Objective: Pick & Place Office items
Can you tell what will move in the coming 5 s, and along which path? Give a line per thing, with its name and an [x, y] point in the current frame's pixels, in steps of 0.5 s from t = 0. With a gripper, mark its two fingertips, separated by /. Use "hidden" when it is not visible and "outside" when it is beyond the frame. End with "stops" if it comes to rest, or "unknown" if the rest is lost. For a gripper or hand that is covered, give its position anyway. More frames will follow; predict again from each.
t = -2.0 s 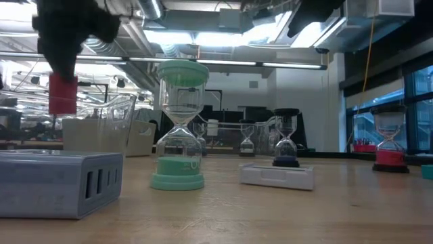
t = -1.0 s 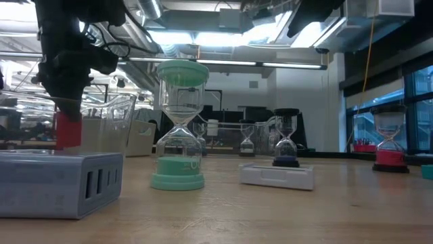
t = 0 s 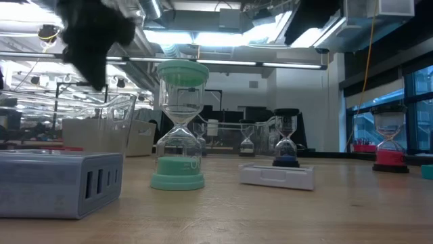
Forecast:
red sand hourglass: [390, 139] [390, 139] [390, 139] [390, 139] [390, 139] [390, 139] [390, 139] [390, 139] [388, 136] [358, 101] [288, 20]
robot's left gripper: [100, 91]/[104, 87] [133, 47]/[137, 40] [132, 43]/[136, 34] [133, 43]/[137, 35] [133, 43]/[136, 36] [134, 43]/[137, 36] [134, 43]/[137, 36] [137, 42]/[139, 37] [137, 42]/[139, 37] [153, 31]/[156, 28] outside
robot's right gripper: [286, 39]/[286, 45] [335, 79]/[332, 86] [406, 115]/[377, 114] [396, 94]/[371, 94] [401, 103]/[381, 100] [399, 109]/[382, 111] [385, 125]/[371, 125] [384, 124]/[375, 126] [382, 125]/[377, 126] [351, 97]/[356, 98] [287, 2]/[293, 12]

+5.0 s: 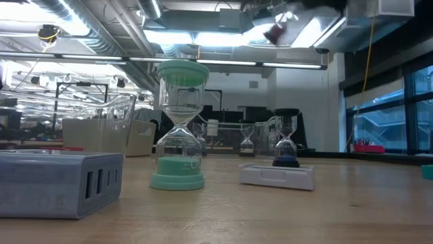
red sand hourglass: [288, 20] hidden hidden hidden hidden hidden hidden [220, 14] [206, 68] [214, 99] [209, 118]
robot's left gripper: outside outside outside outside outside outside outside [202, 25]/[213, 27] [198, 78]/[208, 72] [198, 98]/[207, 94] [195, 112]/[203, 110]
robot's right gripper: [287, 2]/[293, 12] outside outside outside outside outside outside [281, 14]/[287, 33] [283, 26]/[291, 42] [283, 32]/[291, 45] [283, 33]/[291, 45]

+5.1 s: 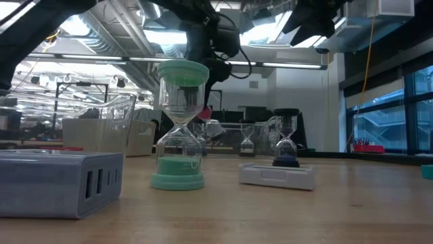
red sand hourglass: [208, 122] [200, 126] [199, 128] [199, 130] [199, 133] [196, 134] [194, 136] stops
robot's left gripper: [194, 112]/[201, 110] [185, 113]/[193, 112] [186, 116]/[193, 114] [186, 120]/[193, 119] [186, 121]/[193, 120] [186, 121]/[194, 120] [197, 94]/[205, 91] [203, 59]/[207, 56] [164, 42]/[168, 42] [164, 62]/[169, 60] [163, 70]/[168, 68]
robot's right gripper: [283, 33]/[291, 45] [284, 33]/[290, 45] [284, 36]/[290, 47] [281, 43]/[287, 52] [281, 43]/[287, 52] [281, 43]/[287, 52] [284, 46]/[290, 54] [303, 65]/[299, 72] [291, 58]/[283, 71] [282, 88]/[279, 95] [281, 124]/[277, 124]

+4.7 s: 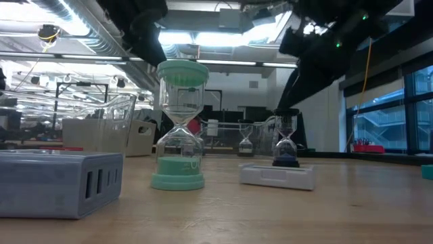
blue sand hourglass: [286, 138] [286, 138] [279, 130] [253, 100] [255, 116] [256, 130] [256, 131] [256, 131] [256, 134] stops
robot's right gripper: [282, 108]/[278, 111] [281, 126]/[277, 126] [277, 124]/[279, 126] [242, 75]/[248, 80] [247, 101]/[256, 105] [249, 118]/[258, 118] [249, 118]/[258, 118] [249, 120]/[259, 120] [249, 124]/[258, 124] [248, 125]/[258, 125] [247, 122]/[258, 121]

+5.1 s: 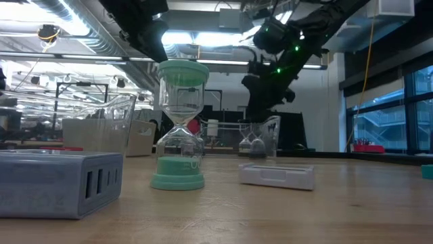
mint green hourglass: [180, 125] [180, 125] [180, 125] [180, 125] [180, 125] [179, 125] [178, 125] [185, 125] [190, 125] [200, 125] [200, 125]
robot's left gripper: [162, 62]/[167, 65] [169, 65]/[171, 66] [190, 31]/[179, 7] [192, 58]/[167, 26] [208, 68]/[172, 33] [206, 86]/[164, 52] [206, 87]/[158, 61] [201, 130]/[161, 126] [206, 115]/[173, 110] [220, 104]/[185, 88] [230, 92]/[187, 75]
robot's right gripper: [246, 115]/[256, 115] [259, 86]/[267, 88] [262, 80]/[269, 82] stops

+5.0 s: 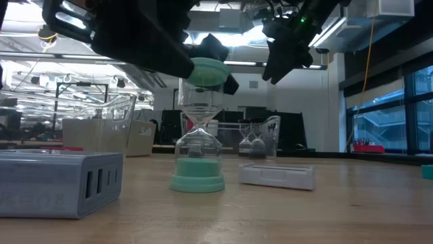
mint green hourglass: [200, 125] [214, 110] [228, 95] [226, 78] [225, 106] [221, 127] [219, 136] [221, 136] [228, 136] stops
robot's left gripper: [230, 92]/[187, 75] [225, 89]/[192, 78] [239, 80]/[230, 70] [225, 58]/[233, 56] [226, 100]/[234, 99] [227, 119]/[234, 119] [221, 122]/[229, 123] [223, 122]/[231, 122] [224, 108]/[234, 107] [201, 54]/[207, 46] [163, 32]/[167, 15]
robot's right gripper: [264, 80]/[272, 83] [264, 80]/[272, 83] [267, 81]/[274, 84] [267, 78]/[274, 81] [264, 71]/[270, 74] [264, 72]/[271, 74] [264, 72]/[271, 74] [264, 72]/[271, 74] [266, 73]/[272, 75] [273, 77]/[279, 78] [275, 62]/[280, 68]

